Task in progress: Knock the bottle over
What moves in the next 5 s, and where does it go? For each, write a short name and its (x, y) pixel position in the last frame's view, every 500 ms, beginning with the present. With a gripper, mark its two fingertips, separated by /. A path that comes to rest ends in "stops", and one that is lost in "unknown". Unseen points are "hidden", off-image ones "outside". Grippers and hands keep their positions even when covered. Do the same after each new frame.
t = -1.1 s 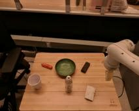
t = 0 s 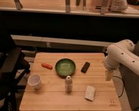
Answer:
robot's right gripper: (107, 80)/(103, 64) (107, 80)/(103, 64) (107, 80)/(103, 64) (103, 81)/(98, 66) (101, 83)/(96, 67) (100, 84)/(94, 68) (98, 85)/(93, 70) (97, 87)/(91, 71) (97, 88)/(90, 72) (95, 88)/(89, 73) (94, 89)/(86, 74)

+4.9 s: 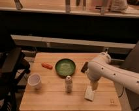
small plastic bottle with white cap: (69, 85) (69, 85) (69, 85) (69, 85) (69, 85) (69, 85) (68, 85) (66, 85) (64, 84) (56, 90) (53, 93)
robot's right gripper: (94, 89)/(87, 73) (92, 88)/(87, 76) (93, 90)/(85, 75) (90, 87)/(86, 79) (89, 87)/(85, 80) (81, 84)/(81, 83) (77, 83)/(76, 83) (72, 83)/(72, 83) (70, 84)/(69, 83) (69, 84)/(68, 83) (66, 85)/(66, 84)

